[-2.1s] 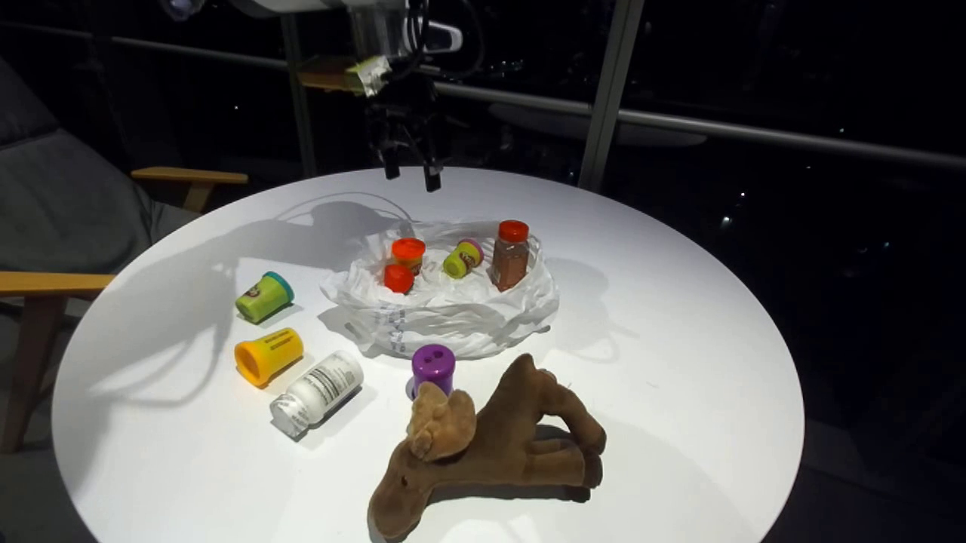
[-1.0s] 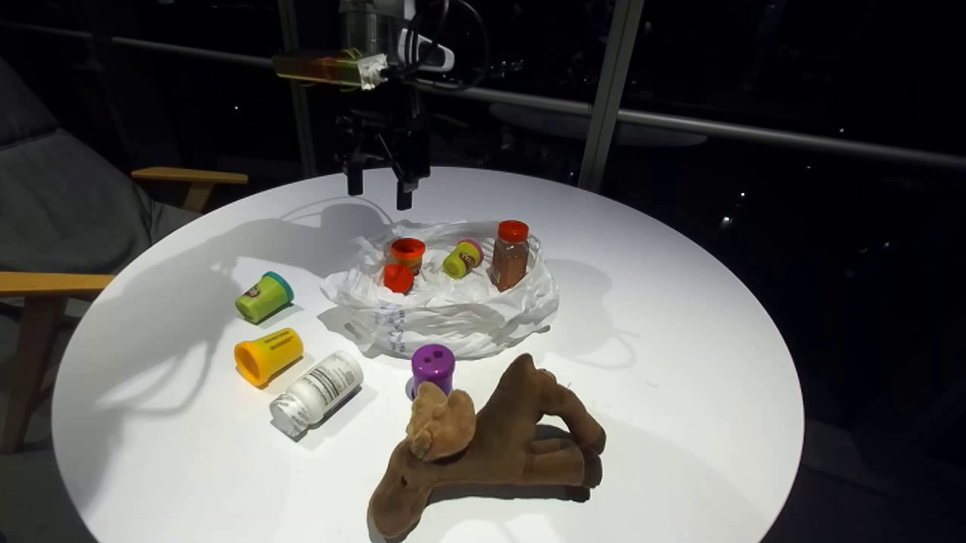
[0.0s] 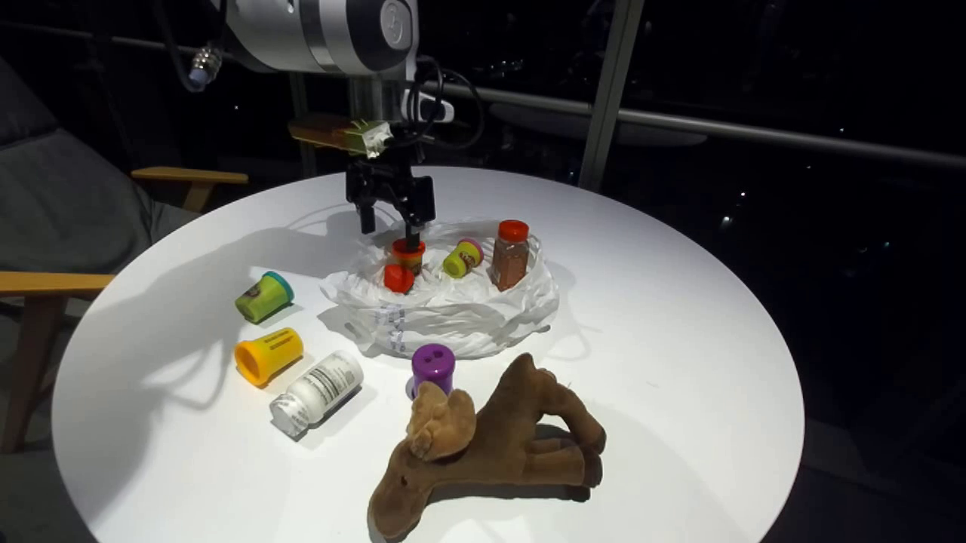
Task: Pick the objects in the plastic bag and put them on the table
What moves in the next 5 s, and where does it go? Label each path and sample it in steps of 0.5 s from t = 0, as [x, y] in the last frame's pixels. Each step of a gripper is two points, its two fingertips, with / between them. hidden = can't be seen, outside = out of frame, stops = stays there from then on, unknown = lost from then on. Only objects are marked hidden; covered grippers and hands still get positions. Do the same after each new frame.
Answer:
Play-Doh tub with orange lid: [408, 258] [407, 258] [407, 258] [397, 252] [338, 227] [292, 242] [256, 283] [220, 324] [213, 332] stops
gripper: [414, 249]/[372, 235] [433, 259]/[395, 244] [429, 268]/[402, 258] [426, 262]/[406, 253] [380, 214]/[363, 210] [257, 265]/[242, 263] [233, 326]/[216, 317] [247, 324]/[219, 307] [368, 234]/[333, 222] [408, 293]/[373, 272] [420, 286]/[389, 263]

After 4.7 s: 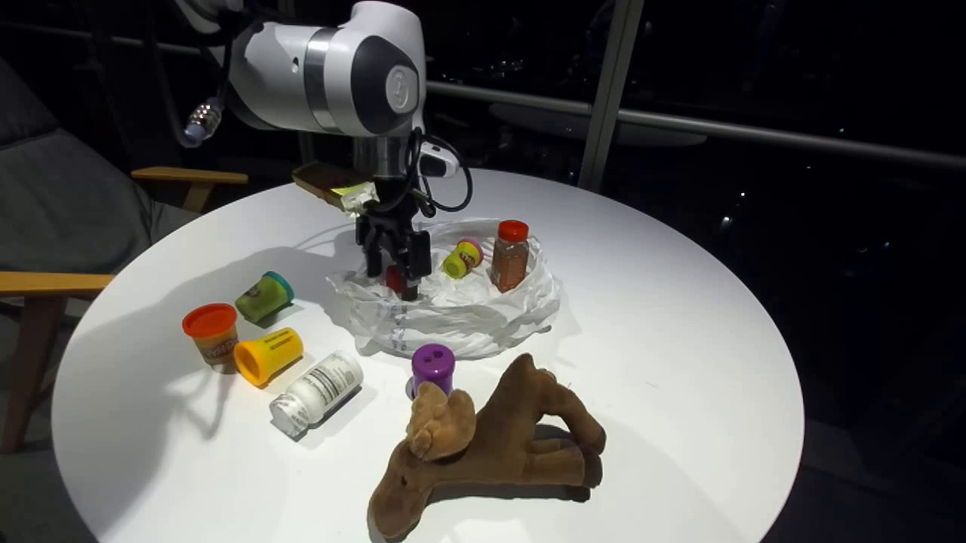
red toy strawberry: [400, 279] [400, 279] [400, 279] [400, 279] [400, 279] [400, 279] [401, 279] [402, 277] [405, 268] [408, 258] [364, 231]
gripper: [410, 300]/[377, 279] [427, 280]/[396, 257] [429, 282]/[399, 258] [444, 266]/[422, 235] [431, 267]/[416, 232] [409, 286]/[395, 250] [401, 293]/[388, 259] [419, 291]/[408, 258] [412, 293]/[406, 272] [416, 278]/[410, 261] [393, 237]/[382, 224]

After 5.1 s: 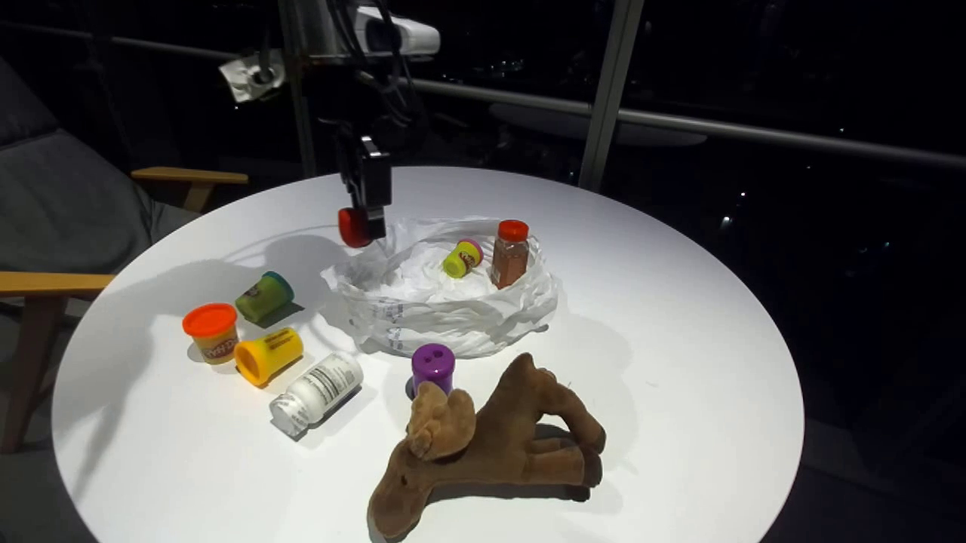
red toy strawberry: [356, 226] [220, 311] [219, 382] [264, 399] stops
Play-Doh tub with pink lid: [462, 259] [462, 259] [462, 259] [462, 259] [462, 259] [462, 259] [462, 259] [462, 259] [463, 259] [447, 249] [393, 216]
yellow open tub: [269, 356] [269, 356] [272, 357] [297, 345] [315, 321] stops
gripper: [377, 238]/[366, 225] [248, 325]/[237, 310] [246, 390]/[235, 370] [292, 402]/[277, 380] [328, 319]/[308, 287] [421, 206]/[386, 191] [443, 236]/[403, 223] [474, 249]/[432, 239] [484, 263]/[450, 255] [482, 261]/[461, 256] [452, 213]/[430, 209]

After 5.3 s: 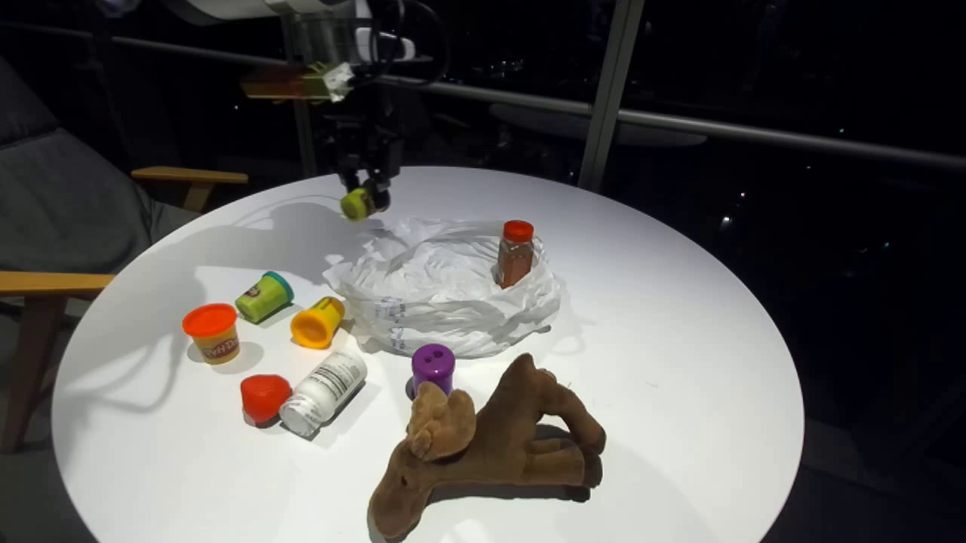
Play-Doh tub with pink lid: [364, 199] [219, 257] [184, 298] [201, 306] [197, 300] [189, 299] [191, 299] [198, 299] stops
spice jar with red lid: [515, 256] [515, 256] [515, 256] [515, 256] [515, 256] [515, 256] [515, 256] [515, 256] [516, 255] [521, 252] [502, 229]
gripper: [386, 207]/[363, 204] [235, 264]/[206, 260] [199, 303]/[167, 298] [234, 307]/[200, 300] [308, 240]/[256, 227] [425, 240]/[386, 220] [485, 250]/[457, 225] [517, 238]/[486, 217] [519, 251]/[491, 236] [530, 255]/[513, 246] [519, 221]/[502, 213]

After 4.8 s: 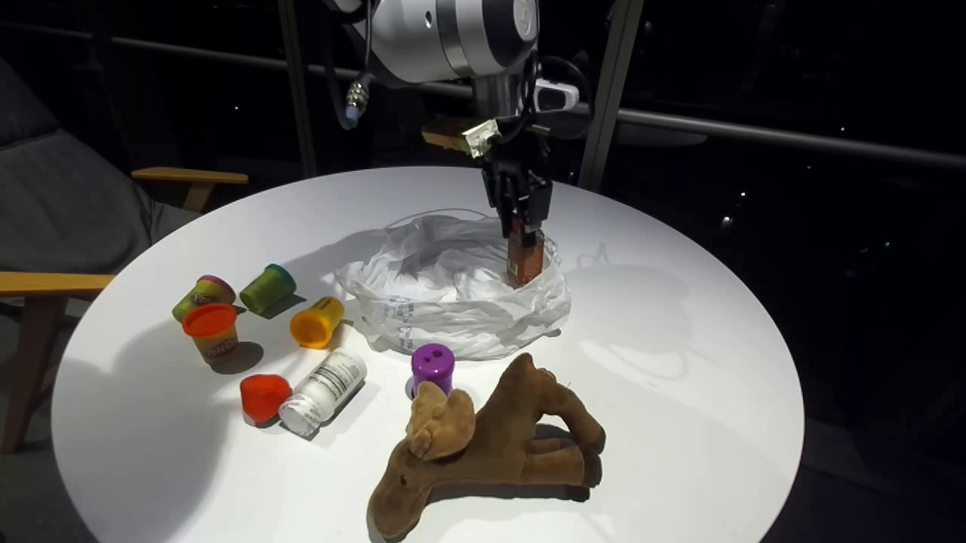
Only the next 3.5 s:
spice jar with red lid: [525, 250] [468, 196] [368, 221] [247, 286] [193, 333] [203, 356] [222, 354] [219, 356]
gripper: [530, 247]/[513, 239] [483, 182]/[465, 176] [372, 181]/[352, 177] [232, 258]/[216, 248] [167, 336]/[154, 315] [193, 360]/[177, 338] [219, 353]/[198, 329] [232, 307]/[204, 279]

